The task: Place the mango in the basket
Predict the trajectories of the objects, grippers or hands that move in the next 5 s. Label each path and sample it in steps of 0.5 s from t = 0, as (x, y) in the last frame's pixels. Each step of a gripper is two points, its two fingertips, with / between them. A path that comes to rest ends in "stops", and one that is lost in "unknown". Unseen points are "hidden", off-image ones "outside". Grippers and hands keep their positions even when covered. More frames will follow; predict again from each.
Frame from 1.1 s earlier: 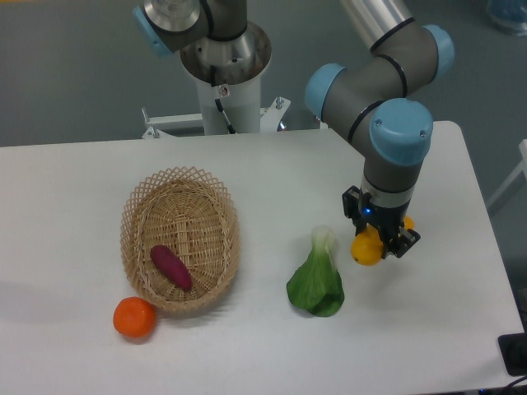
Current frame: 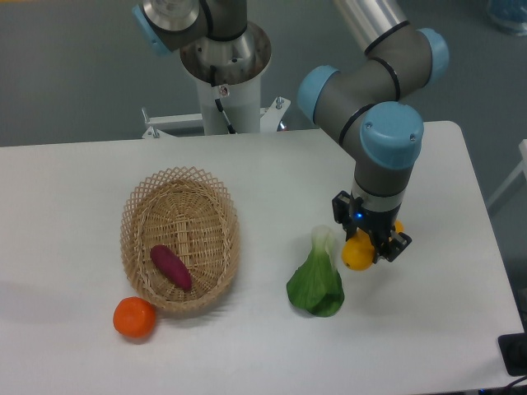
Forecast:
yellow mango: (371, 246) (329, 258) (254, 248) (204, 232) (182, 227) stops
gripper: (373, 256)/(354, 242) (332, 268)/(313, 254) (254, 261)/(239, 246) (195, 241)/(184, 224) (174, 237)/(163, 216) (176, 245)/(158, 211) (222, 258)/(197, 225) (304, 274)/(272, 243) (364, 274)/(327, 243) (396, 267)/(359, 235) (399, 266)/(362, 235)

